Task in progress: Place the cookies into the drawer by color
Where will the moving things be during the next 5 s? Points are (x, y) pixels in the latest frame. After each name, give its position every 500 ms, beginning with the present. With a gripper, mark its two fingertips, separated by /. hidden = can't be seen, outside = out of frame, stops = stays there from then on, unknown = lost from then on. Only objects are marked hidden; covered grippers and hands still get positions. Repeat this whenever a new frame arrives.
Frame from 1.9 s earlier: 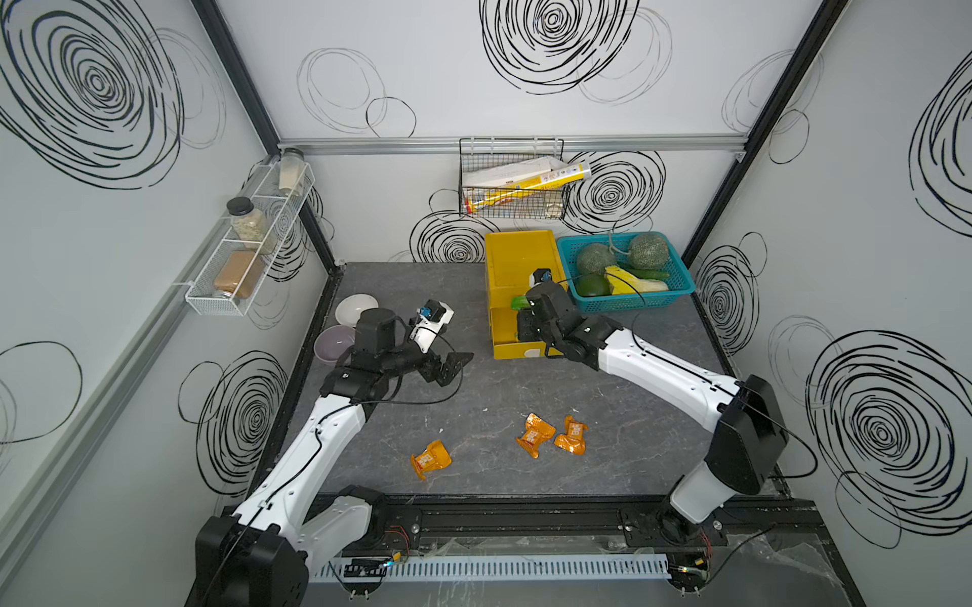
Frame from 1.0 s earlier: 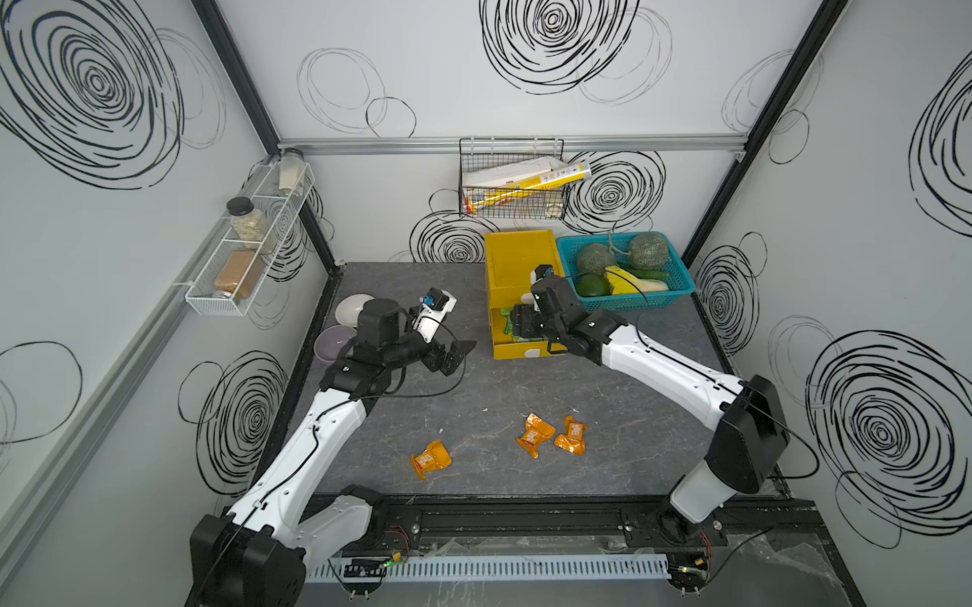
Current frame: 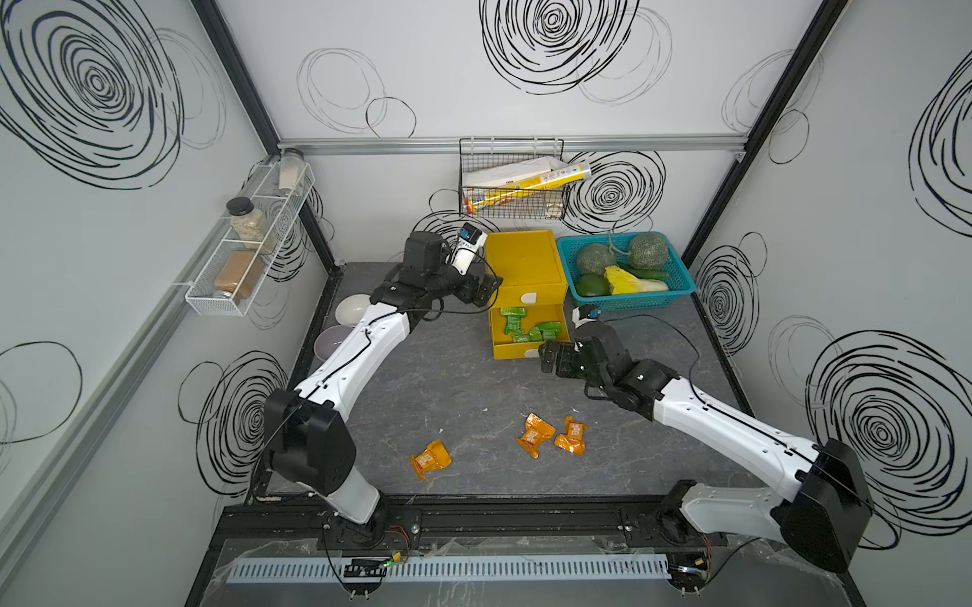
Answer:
yellow drawer: (528, 332) (528, 332) (528, 332) (528, 332) (528, 330) (527, 323) (527, 318) stops
robot's right gripper: (540, 348)/(577, 351) (544, 368)/(577, 373) (537, 374)/(567, 380) (530, 367)/(553, 370) (529, 355)/(544, 357) (526, 345)/(540, 346) (527, 328)/(533, 328) (525, 323)/(531, 323) (526, 317)/(534, 318) (527, 319)/(536, 319) (527, 334)/(542, 338)

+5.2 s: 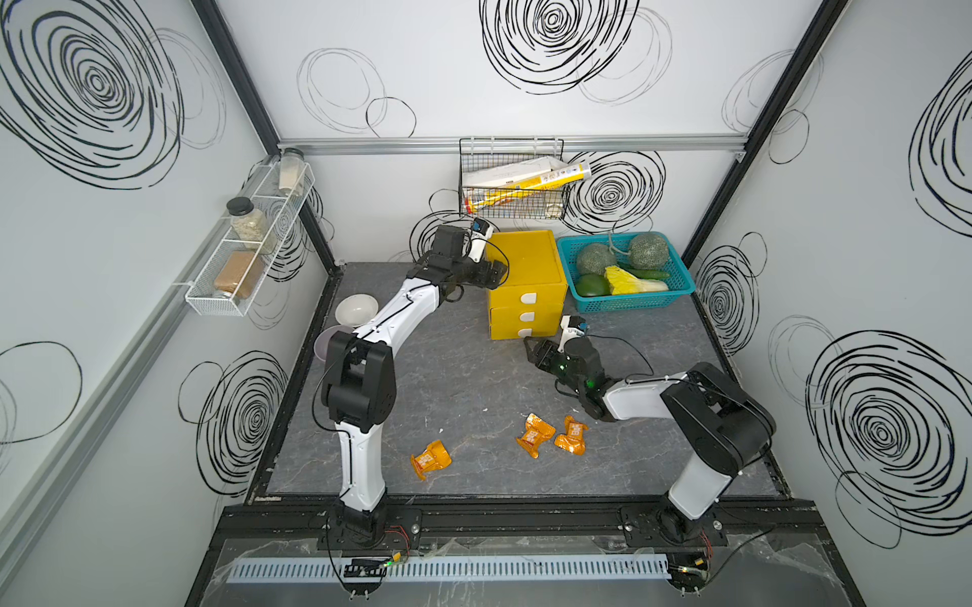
yellow drawer: (525, 328) (525, 328) (525, 328) (525, 328) (525, 328) (525, 328) (527, 332) (528, 337) (532, 346) stops
robot's right gripper: (527, 338)/(542, 345) (523, 346)/(532, 360) (523, 331)/(526, 345) (526, 326)/(526, 339) (527, 322)/(527, 335) (526, 324)/(526, 333) (528, 329)/(528, 337) (532, 343)/(532, 351) (538, 359)/(539, 367) (539, 364)/(540, 375) (545, 362)/(550, 377)

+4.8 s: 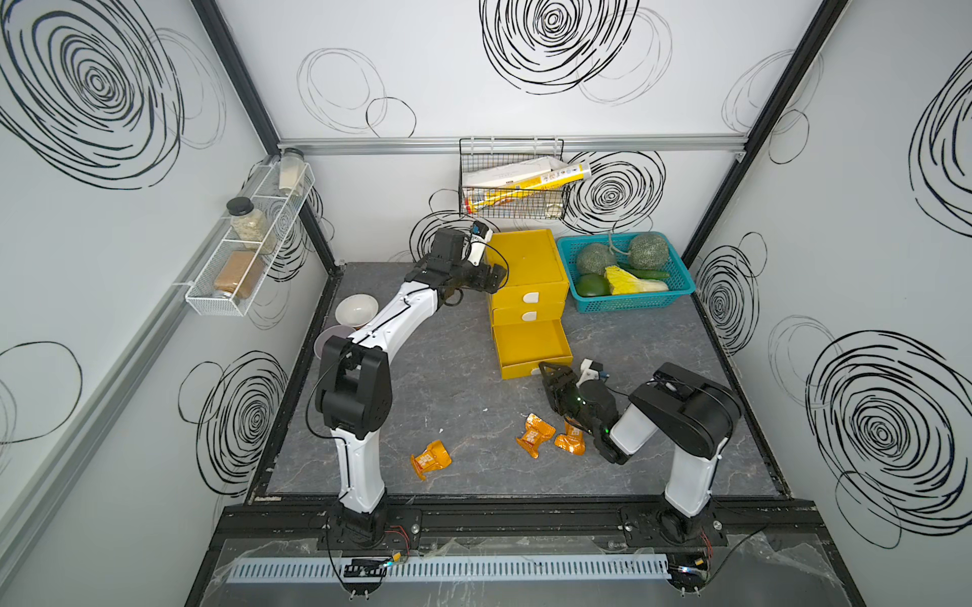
orange cookie packet: (571, 437) (571, 437) (571, 437) (571, 437) (571, 437) (571, 437) (570, 438) (572, 440) (575, 436) (574, 423) (570, 363)
robot's left gripper: (477, 260)/(507, 273) (471, 261)/(503, 275) (465, 263)/(500, 284) (452, 305)/(484, 334) (443, 359)/(471, 390) (426, 365)/(455, 395) (439, 374)/(464, 406) stops
robot's right gripper: (541, 364)/(544, 379) (552, 361)/(564, 375) (574, 371)/(600, 388) (587, 377)/(616, 386) (573, 387)/(609, 393) (563, 399)/(599, 404) (563, 417)/(592, 422) (564, 426)/(584, 429) (569, 425)/(582, 427) (569, 405)/(582, 406) (563, 343)/(576, 345)

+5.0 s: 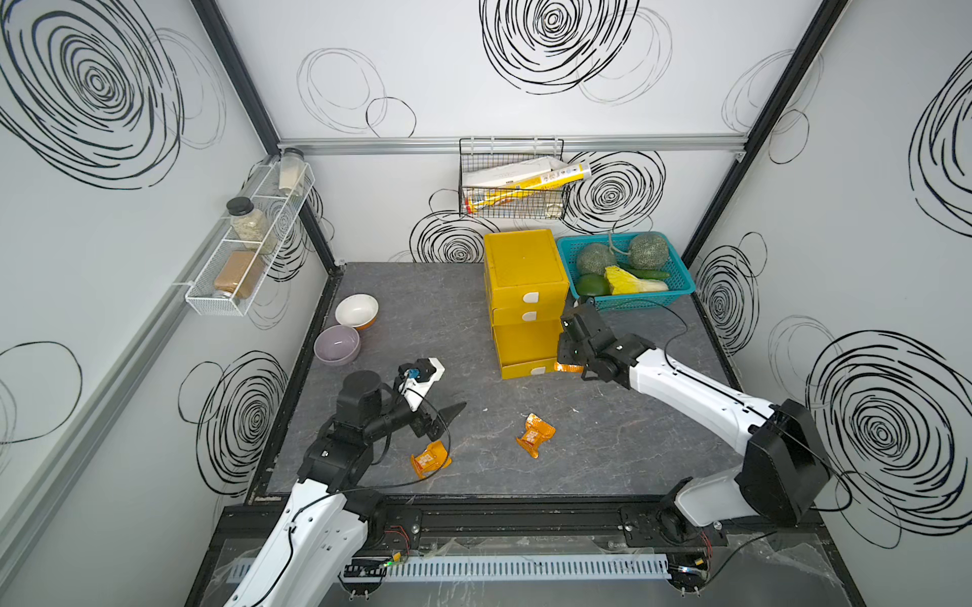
orange cookie packet: (569, 363) (554, 341) (545, 348) stops
orange cookie packet: (431, 458) (431, 458) (431, 458) (431, 458) (431, 458) (431, 458) (431, 458) (432, 458) (433, 458) (445, 440) (458, 422)
robot's left gripper: (437, 369)/(464, 403) (437, 369)/(464, 403) (436, 368)/(463, 402) (435, 368)/(462, 403) (435, 370)/(461, 405) (439, 385)/(458, 426) (436, 417)/(441, 461) (424, 428)/(426, 472) (423, 439)/(423, 478) (427, 447)/(427, 464) (443, 422)/(443, 437)
robot's right gripper: (563, 343)/(576, 345) (549, 320)/(562, 321) (540, 318)/(563, 320) (556, 324)/(587, 326) (580, 336)/(621, 332) (600, 358)/(643, 344) (608, 375)/(651, 360) (601, 387)/(639, 363) stops

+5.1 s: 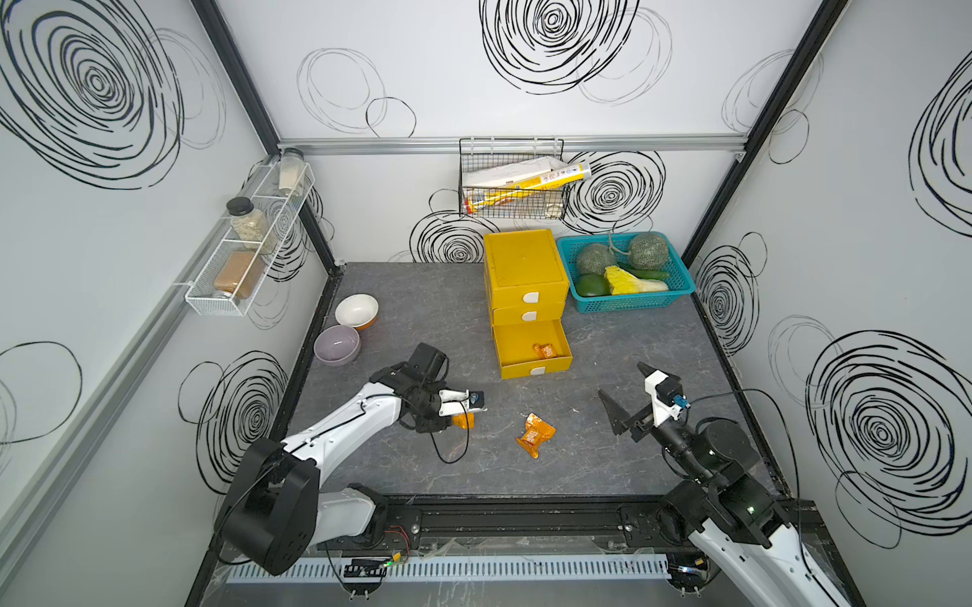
orange cookie packet: (460, 419) (477, 398) (495, 377) (512, 357) stops
orange cookie packet: (535, 434) (535, 434) (535, 434) (535, 434) (535, 434) (535, 434) (535, 434) (535, 434) (535, 436) (524, 441) (515, 436)
robot's left gripper: (450, 408)/(450, 423) (494, 339)/(496, 353) (514, 318)/(520, 341) (508, 303)/(522, 339) (490, 306)/(509, 343) (469, 339)/(491, 376) (450, 347)/(475, 378) stops
robot's right gripper: (598, 391)/(636, 364) (599, 391)/(636, 364) (600, 391)/(637, 364) (599, 392)/(636, 364) (590, 397)/(623, 367) (572, 417)/(593, 381) (562, 428)/(571, 384) (546, 449)/(544, 404) (537, 447)/(529, 410) (532, 453)/(526, 427) (524, 440)/(522, 427)

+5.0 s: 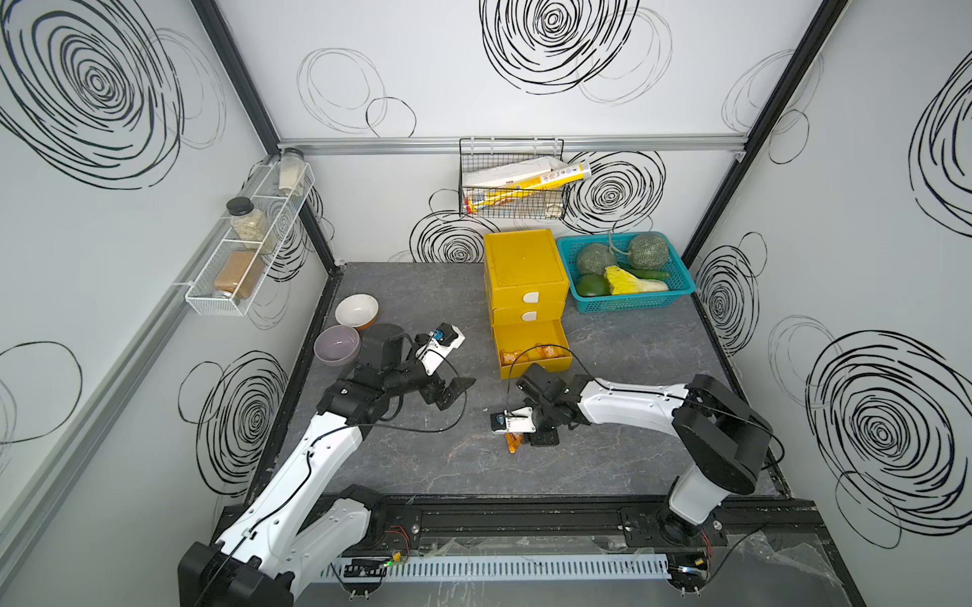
orange cookie packet: (515, 436) (519, 413) (528, 364) (520, 347) stops
robot's left gripper: (450, 348)/(474, 380) (449, 347)/(473, 380) (448, 347)/(473, 379) (448, 347)/(472, 379) (448, 345)/(473, 376) (455, 313)/(482, 344) (471, 265)/(499, 293) (490, 245)/(517, 267) (500, 241)/(525, 261) (500, 249)/(523, 269) (496, 251)/(518, 271)
robot's right gripper: (524, 441)/(522, 427) (529, 416)/(529, 402) (538, 365)/(542, 352) (536, 339)/(540, 327) (535, 340)/(545, 317) (545, 350)/(571, 323) (559, 361)/(597, 349) (569, 378)/(598, 380) (562, 389)/(587, 394) (550, 384)/(572, 388) (540, 369)/(553, 371)

